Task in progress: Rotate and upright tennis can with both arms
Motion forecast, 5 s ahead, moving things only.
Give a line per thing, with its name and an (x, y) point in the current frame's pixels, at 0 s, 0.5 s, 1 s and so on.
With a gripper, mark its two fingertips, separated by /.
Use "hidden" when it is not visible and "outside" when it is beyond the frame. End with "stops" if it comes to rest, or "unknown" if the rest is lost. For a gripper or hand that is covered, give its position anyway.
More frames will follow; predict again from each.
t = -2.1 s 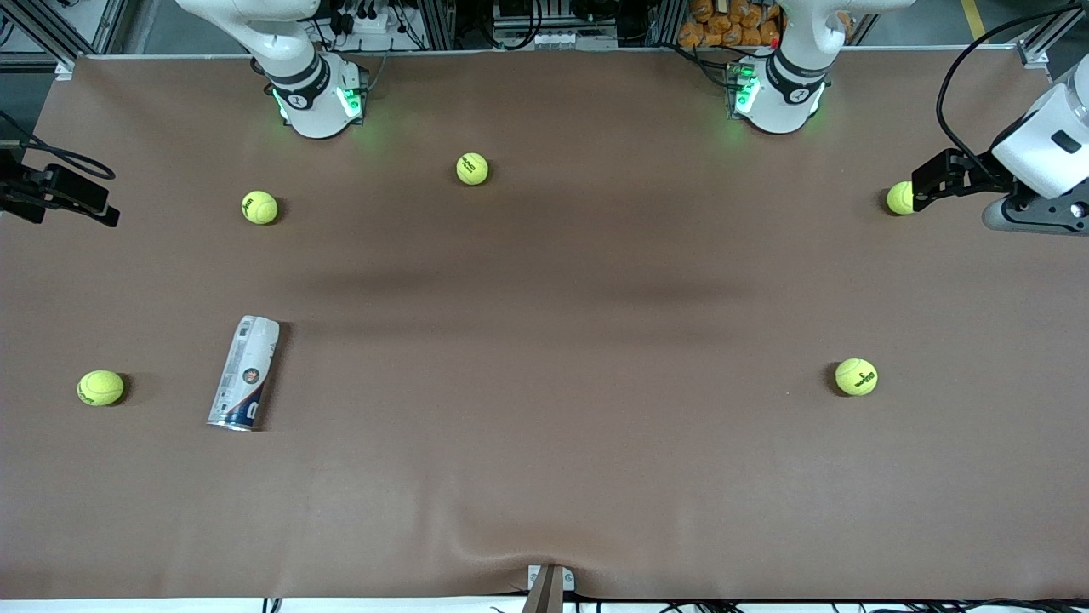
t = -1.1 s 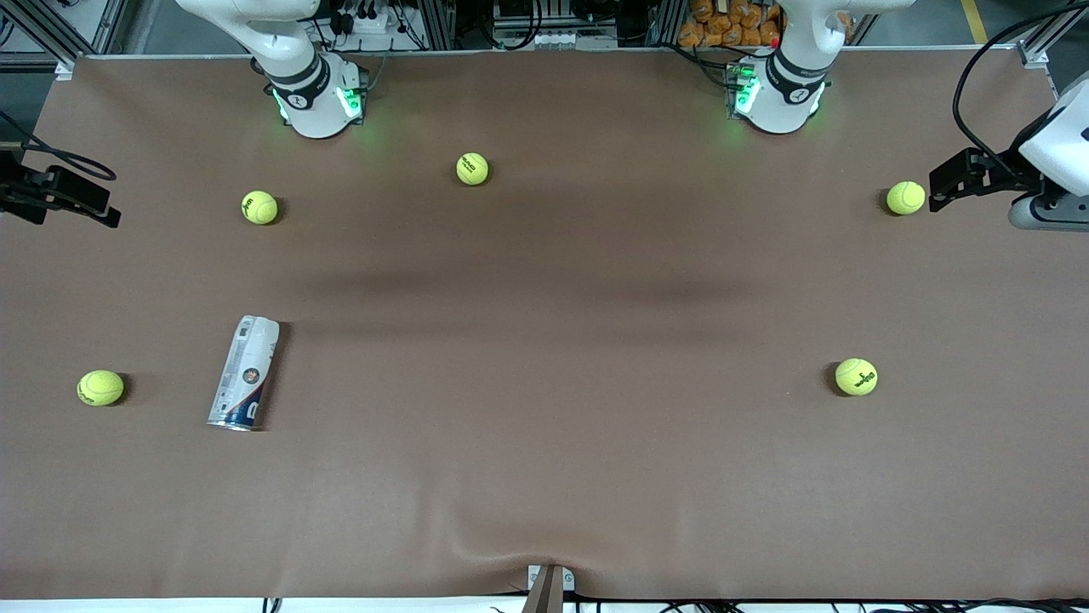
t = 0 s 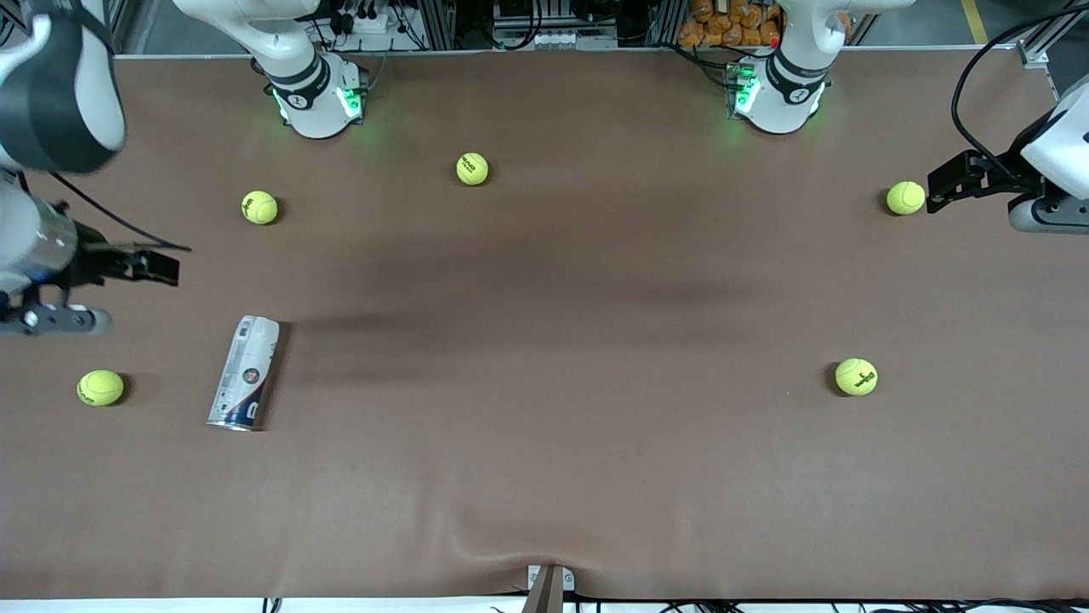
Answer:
robot's left gripper: (932, 208)/(1007, 211) (932, 208)/(1007, 211) (932, 208)/(1007, 211) (932, 208)/(1007, 211) (926, 207)/(1000, 212) (923, 209)/(997, 212) (914, 216)/(986, 219) (909, 223)/(979, 226) stops
robot's right gripper: (106, 279)/(174, 280) (103, 284)/(170, 285) (103, 284)/(170, 285) (103, 284)/(170, 285) (85, 303)/(149, 309) (98, 356)/(158, 361) (161, 367)/(206, 375) (198, 382)/(242, 388) (199, 378)/(243, 383) (206, 378)/(250, 382) (218, 373)/(262, 378)

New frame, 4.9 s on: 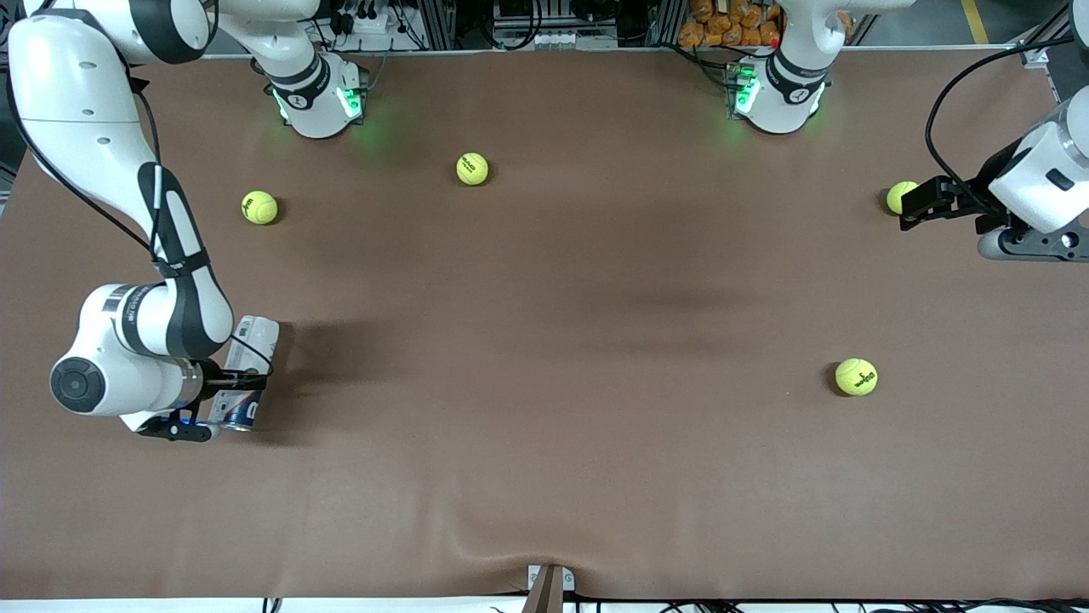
white and blue tennis ball can: (245, 373) (245, 373) (249, 377) (254, 381) (291, 389) (427, 400) (515, 356) (555, 318) (577, 314) (572, 328) (568, 348)
robot's right gripper: (217, 374)/(261, 379) (225, 371)/(267, 375) (236, 372)/(259, 374) (257, 370)/(273, 370) (275, 391)/(295, 384) (415, 400)/(436, 386) (514, 353)/(527, 335) (559, 313)/(568, 294) (572, 311)/(579, 290) (568, 324)/(580, 284) (547, 349)/(564, 308)

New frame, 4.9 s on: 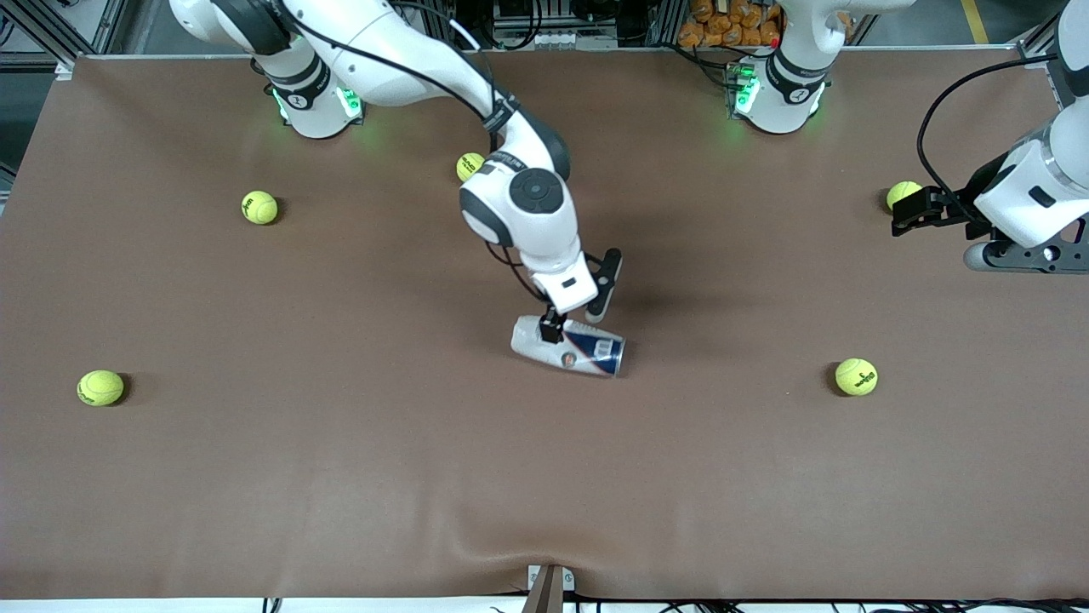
white and blue tennis ball can: (568, 347) (568, 351) (570, 345) (570, 336) (570, 343) (570, 341) (570, 339) (570, 339) (571, 338) (581, 351) (601, 352)
robot's left gripper: (896, 230)/(965, 232) (878, 234)/(945, 236) (810, 281)/(866, 285) (729, 319)/(775, 319) (672, 354)/(707, 346) (630, 365)/(659, 352) (612, 366)/(631, 356) (601, 362)/(616, 354) (599, 358)/(602, 357) stops
robot's right gripper: (558, 338)/(573, 298) (536, 360)/(555, 318) (466, 398)/(497, 357) (385, 401)/(429, 366) (278, 374)/(334, 343) (193, 354)/(253, 333) (177, 292)/(242, 285) (149, 276)/(218, 272) (111, 266)/(180, 265) (96, 246)/(163, 243) (80, 237)/(148, 236)

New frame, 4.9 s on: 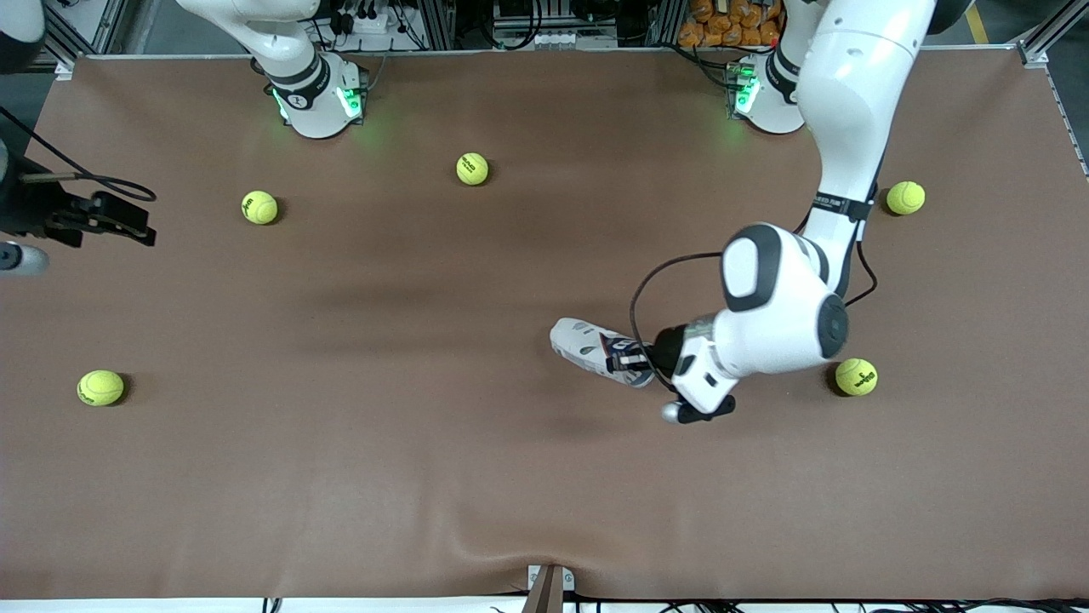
white and blue tennis ball can: (602, 352) (586, 348) (560, 343) (547, 342) stops
robot's left gripper: (608, 365)/(610, 365) (580, 352)/(583, 352) (538, 340)/(541, 341) (521, 335)/(525, 337) (508, 331)/(547, 346) (511, 338)/(565, 356) (605, 346)/(671, 356) (772, 342)/(844, 334) (902, 305)/(978, 295) (951, 279)/(1028, 270) (949, 251)/(1023, 245)
robot's right gripper: (85, 241)/(152, 239) (67, 213)/(136, 213) (55, 213)/(123, 217) stops

